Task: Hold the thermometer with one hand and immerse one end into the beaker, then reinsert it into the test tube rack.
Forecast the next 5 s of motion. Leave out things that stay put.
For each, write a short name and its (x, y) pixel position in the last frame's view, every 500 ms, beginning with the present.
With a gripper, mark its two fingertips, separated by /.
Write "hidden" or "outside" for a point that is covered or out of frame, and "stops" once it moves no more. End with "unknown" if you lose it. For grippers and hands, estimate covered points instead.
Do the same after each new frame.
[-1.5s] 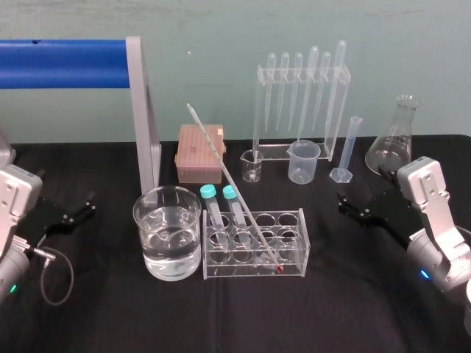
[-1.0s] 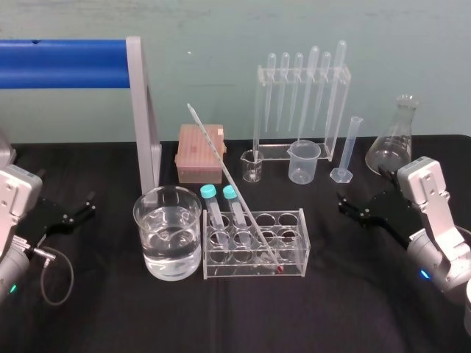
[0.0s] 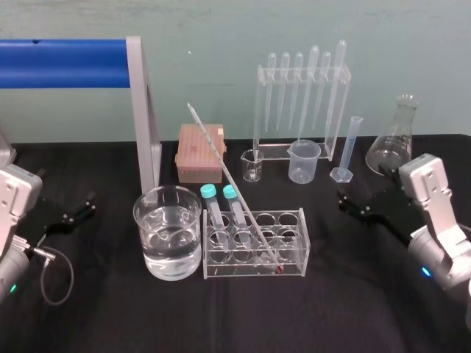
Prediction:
glass thermometer with red bulb: (234, 188) (234, 188) (234, 188) (234, 188) (234, 188) (235, 187) (236, 187) (237, 178) (240, 137) (231, 75) (185, 35)
robot's right gripper: (339, 187)/(378, 166) (316, 126)/(354, 114) (238, 139)/(268, 116) (204, 158)/(232, 133) (189, 158)/(217, 132) (192, 154)/(214, 134) (201, 148)/(210, 140) (207, 146)/(209, 143) (213, 121)/(216, 119) (222, 10)/(225, 7) outside

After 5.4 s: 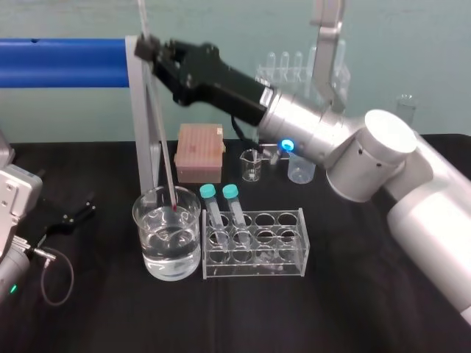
glass thermometer with red bulb: (156, 96) (156, 123) (158, 154) (162, 165) (160, 169) (161, 173) (162, 175) stops
robot's right gripper: (136, 38)/(138, 36) (142, 81)/(144, 78) (143, 111)/(145, 109) (145, 120)/(147, 117) (143, 126)/(146, 123) (143, 129)/(146, 127) (143, 132)/(145, 130) stops

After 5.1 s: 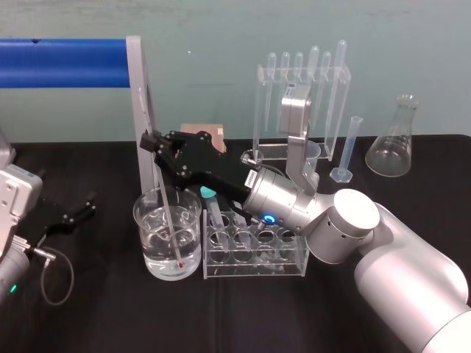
glass thermometer with red bulb: (160, 177) (161, 176) (160, 177) (160, 177) (160, 160) (178, 79) (252, 42) (267, 106) (268, 143) (260, 160) (252, 176)
robot's right gripper: (142, 135)/(144, 133) (142, 134)/(144, 132) (142, 135)/(144, 132) (142, 135)/(144, 132) (141, 130)/(143, 127) (155, 10)/(157, 7) outside (273, 70)/(276, 68) (255, 99)/(258, 97) (239, 130)/(241, 127) (236, 138)/(238, 135)

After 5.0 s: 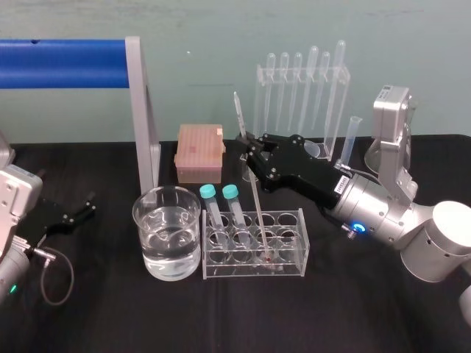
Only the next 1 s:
glass thermometer with red bulb: (252, 176) (253, 173) (242, 182)
robot's right gripper: (236, 138)/(238, 135) (231, 139)/(239, 131) (223, 145)/(244, 123)

